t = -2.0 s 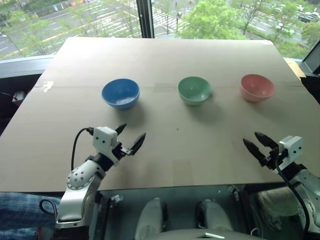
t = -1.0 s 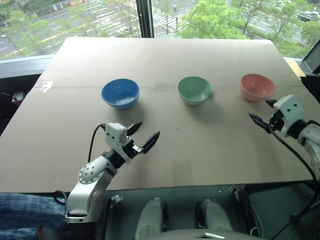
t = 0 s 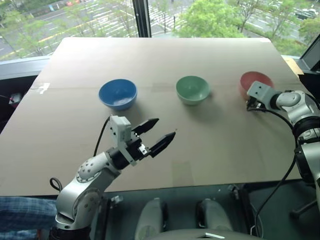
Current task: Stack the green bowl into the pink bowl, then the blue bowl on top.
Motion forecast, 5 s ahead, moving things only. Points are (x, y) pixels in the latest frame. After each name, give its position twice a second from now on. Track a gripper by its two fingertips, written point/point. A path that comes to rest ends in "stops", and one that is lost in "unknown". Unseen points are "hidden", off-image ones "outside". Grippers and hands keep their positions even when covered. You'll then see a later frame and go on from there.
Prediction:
pink bowl: (256, 86) (254, 87) (226, 100) (187, 124) (177, 134) stops
left gripper: (159, 119)/(175, 132) (158, 122)/(175, 136) (148, 125)/(165, 139) (131, 130)/(146, 143) (129, 130)/(144, 143) (136, 125)/(151, 136) (132, 123)/(149, 133) (129, 122)/(146, 131) (129, 120)/(146, 129) (129, 111)/(147, 124) (128, 112)/(146, 126)
right gripper: (254, 92)/(246, 104) (248, 96)/(242, 104) (226, 112)/(222, 118) (190, 141)/(189, 146) (182, 132)/(189, 161) (207, 95)/(206, 121) (197, 92)/(195, 114) (188, 90)/(183, 107) (189, 94)/(183, 110) (190, 96)/(187, 105) (190, 97)/(188, 104)

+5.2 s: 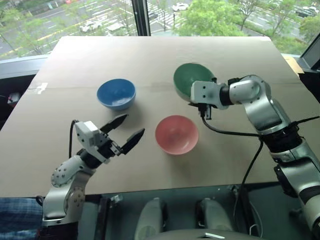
green bowl: (194, 83) (188, 110) (181, 127) (180, 130) stops
blue bowl: (118, 94) (118, 94) (118, 94) (118, 94) (119, 94) (118, 93) (129, 80) (163, 83) (183, 119) (177, 127) (177, 126)
left gripper: (128, 114)/(145, 128) (124, 110)/(140, 126) (125, 106)/(139, 123) (126, 97)/(140, 114) (122, 93)/(137, 108) (122, 99)/(134, 111) (134, 89)/(143, 96) (158, 95)/(167, 104) (179, 128)/(176, 141) (172, 123)/(164, 141) (144, 110)/(146, 126)
right gripper: (190, 97)/(188, 104) (186, 117)/(187, 132) (188, 111)/(189, 136) (218, 96)/(211, 122) (252, 93)/(240, 116) (262, 90)/(249, 115) (261, 91)/(248, 116) (257, 92)/(244, 117) (255, 91)/(242, 116) (257, 95)/(244, 119) (258, 103)/(245, 126)

